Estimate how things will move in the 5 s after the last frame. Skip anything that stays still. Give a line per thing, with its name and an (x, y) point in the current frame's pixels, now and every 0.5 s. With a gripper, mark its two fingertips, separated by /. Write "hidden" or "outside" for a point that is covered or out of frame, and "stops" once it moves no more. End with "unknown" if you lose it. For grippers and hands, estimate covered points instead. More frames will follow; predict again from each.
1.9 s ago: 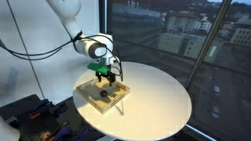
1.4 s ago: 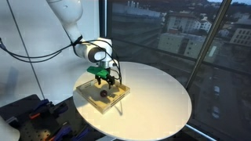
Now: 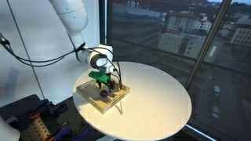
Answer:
dark red plum: (104, 94) (104, 94) (104, 94) (104, 94) (104, 93) (105, 92) (106, 89) (106, 86) (107, 83) (107, 80) (108, 78)
gripper: (110, 93)/(101, 89) (110, 93)/(101, 89) (109, 94)/(101, 90) (108, 94)/(102, 91) (108, 94)/(102, 91) (109, 92)/(103, 90) (110, 89)/(104, 87) (110, 87)/(104, 85) (111, 84)/(105, 82) (111, 81)/(105, 79) (112, 78)/(106, 76)

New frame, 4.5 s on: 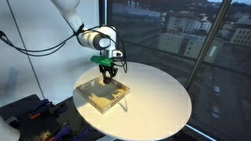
dark red plum: (107, 80) (108, 78) (109, 77) (111, 78) (114, 80) (118, 81) (121, 84) (124, 86) (128, 89) (129, 90) (130, 92)
gripper: (111, 81)/(105, 79) (112, 78)/(106, 76) (113, 77)/(107, 75) (115, 79)/(110, 76) (117, 80)/(113, 77) (121, 83)/(117, 79) (125, 85)/(121, 81) (128, 87)/(124, 83) (132, 90)/(128, 85) (134, 92)/(130, 87) (134, 93)/(130, 89)

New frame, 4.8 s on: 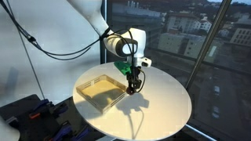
dark red plum: (130, 91) (130, 94) (131, 97) (132, 101) (131, 104) (131, 107) (131, 108) (131, 109) (132, 111) stops
gripper: (134, 93)/(130, 88) (134, 95)/(130, 90) (135, 99)/(131, 94) (136, 103)/(132, 98) (135, 106)/(131, 101) (135, 108)/(131, 103) (135, 110)/(131, 104) (135, 112)/(131, 106) (135, 113)/(131, 108) (137, 114)/(131, 105) (138, 113)/(132, 104)

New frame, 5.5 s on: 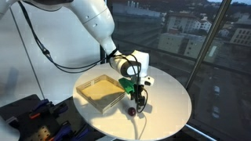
gripper: (138, 109)/(132, 100) (138, 103)/(132, 95) (134, 95)/(128, 88) (131, 91)/(124, 84) (129, 88)/(123, 81) (128, 85)/(121, 79) (124, 81)/(118, 75) (120, 77)/(113, 72) (116, 74)/(108, 69) (112, 71)/(104, 66) (111, 67)/(102, 62)

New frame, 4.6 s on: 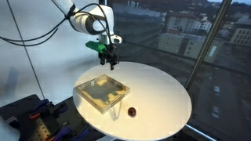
gripper: (112, 70)/(104, 65) (110, 66)/(102, 62) (109, 62)/(101, 57) (108, 59)/(99, 55) (108, 56)/(99, 52) (108, 53)/(98, 48) (106, 49)/(96, 45) (105, 47)/(95, 43) (102, 44)/(92, 41) (99, 44)/(89, 41) (97, 45)/(87, 41)

